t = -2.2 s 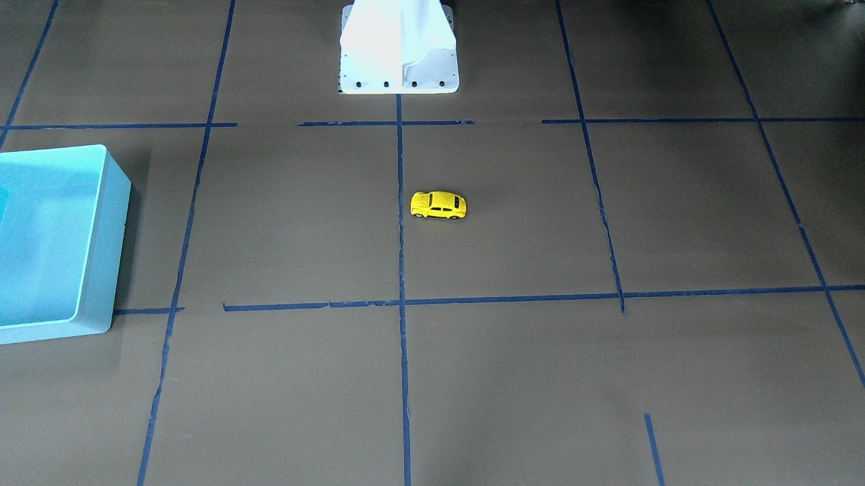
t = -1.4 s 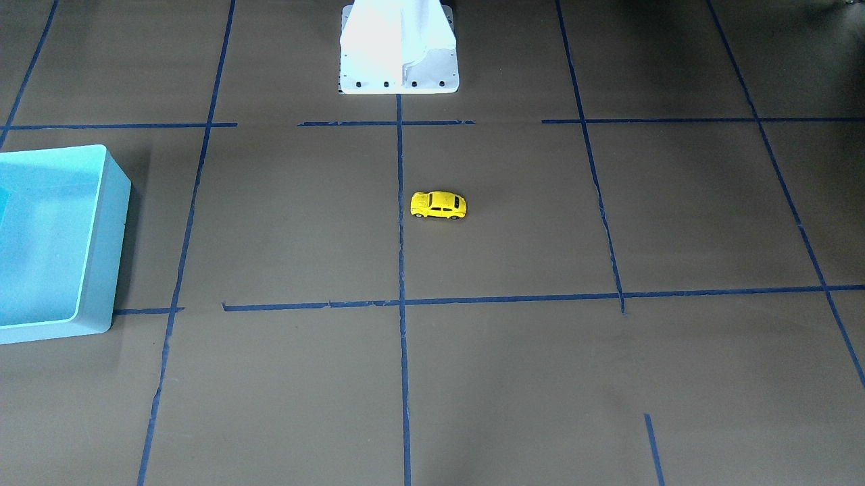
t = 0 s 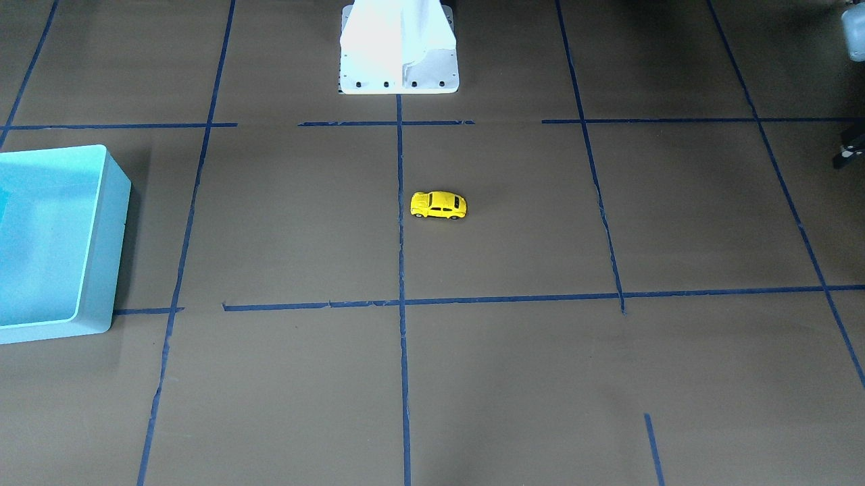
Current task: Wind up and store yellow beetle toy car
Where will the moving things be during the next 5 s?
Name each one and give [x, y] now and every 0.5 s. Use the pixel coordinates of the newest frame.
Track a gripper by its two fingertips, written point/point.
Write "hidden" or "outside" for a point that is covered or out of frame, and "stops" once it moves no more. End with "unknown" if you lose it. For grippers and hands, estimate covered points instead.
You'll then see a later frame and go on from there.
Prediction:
robot's left gripper: outside/[841, 165] [772, 217]/[719, 186] [624, 212]/[587, 172] [517, 211]/[497, 167] [464, 222]/[464, 178] [425, 200]/[428, 159] [421, 200]/[421, 161] [422, 211]/[422, 173] [423, 217]/[423, 179] [419, 221]/[419, 184] [420, 222]/[420, 186]

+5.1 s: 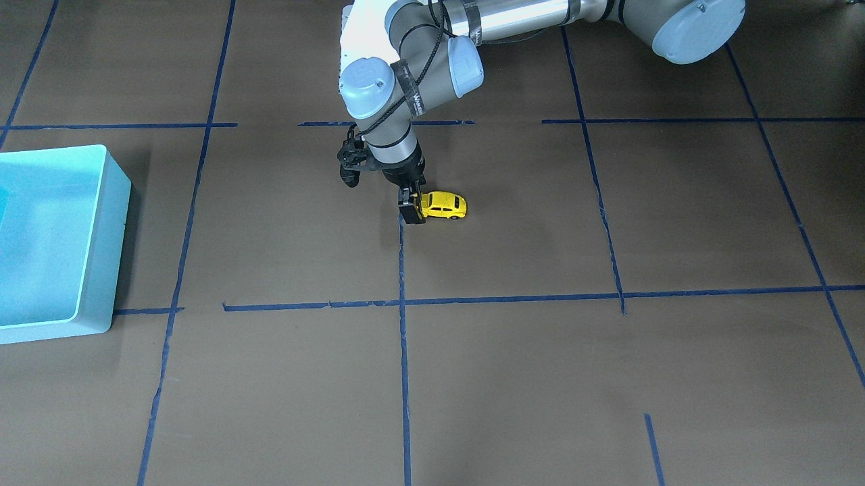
yellow beetle toy car: [438, 205] [439, 205] [440, 205] [429, 204] [410, 203] [391, 202] [382, 202] [380, 204] [387, 205] [400, 206] [412, 206]
robot's left gripper: [420, 222]/[420, 186] [420, 219]/[421, 188] [421, 216]/[422, 195] [420, 218]/[422, 197] [400, 218]/[400, 197] [372, 215]/[371, 194] [356, 213]/[355, 191] [359, 218]/[358, 196] [363, 218]/[361, 196] [370, 220]/[367, 198] [388, 220]/[386, 199]

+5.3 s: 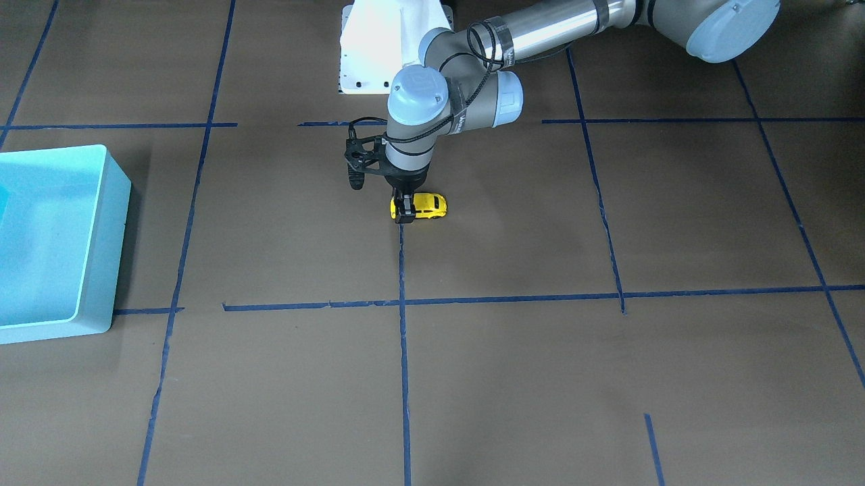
yellow beetle toy car: [419, 207] [452, 213] [400, 225] [302, 242] [240, 254] [180, 266] [154, 271] stops
robot's left gripper: [399, 222]/[396, 200] [426, 224]/[423, 203] [476, 238]/[465, 200] [503, 220]/[492, 180] [540, 209]/[524, 169] [669, 195]/[636, 155] [850, 180]/[792, 152] outside outside outside outside
robot's right gripper: outside outside outside outside outside outside outside outside [47, 184]/outside [134, 179]/[84, 220] [152, 183]/[128, 230]

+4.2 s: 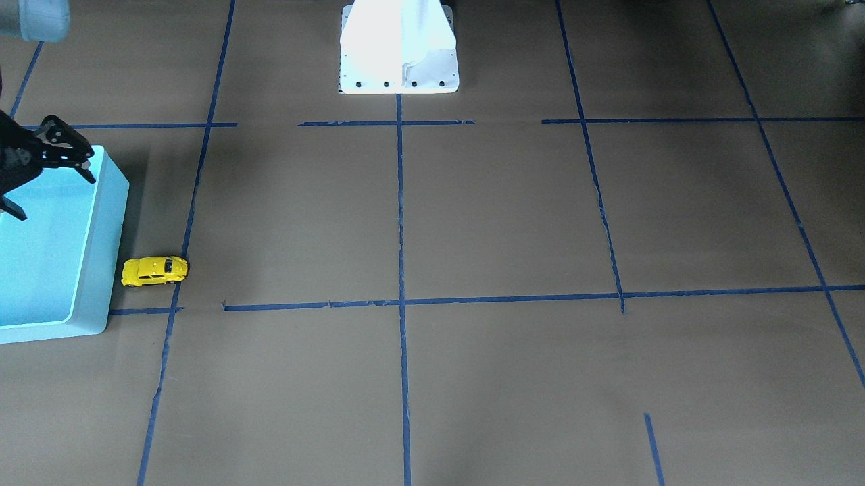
yellow beetle toy car: [154, 271] [154, 271] [154, 271] [154, 271] [154, 271] [156, 271] [158, 271] [161, 270] [132, 239] [98, 203] [31, 189]
robot's right gripper: [89, 181]/[26, 215] [154, 177]/[117, 222] [149, 197]/[133, 245] [149, 234]/[140, 281] [147, 241]/[139, 287] [149, 242]/[142, 288] [152, 247]/[146, 292] [163, 259]/[160, 284] [162, 239]/[159, 263] [112, 193]/[107, 218] [24, 177]/[19, 202]

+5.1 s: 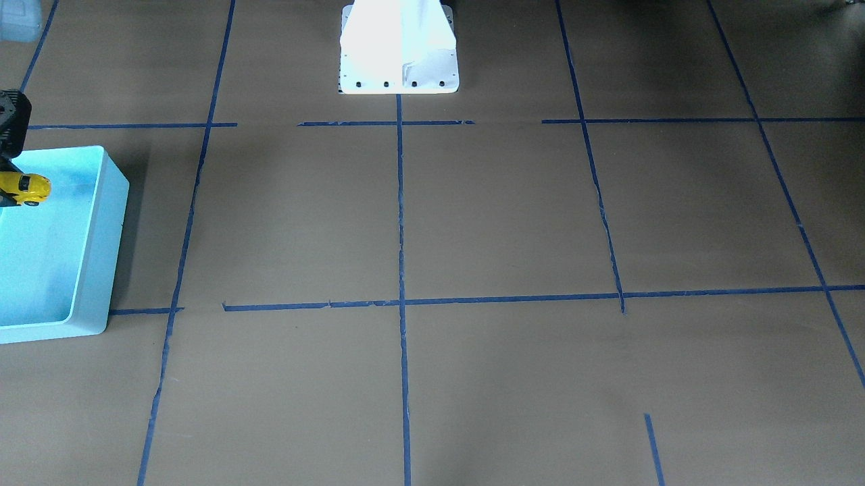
yellow beetle toy car: [18, 188] [30, 206] [43, 225] [56, 243] [58, 247] stops
robot's right gripper: [16, 178]/[11, 203] [14, 213]/[7, 236] [46, 225]/[41, 247] [60, 235]/[56, 257] [60, 231]/[54, 259] [40, 220]/[26, 266] outside outside outside outside outside

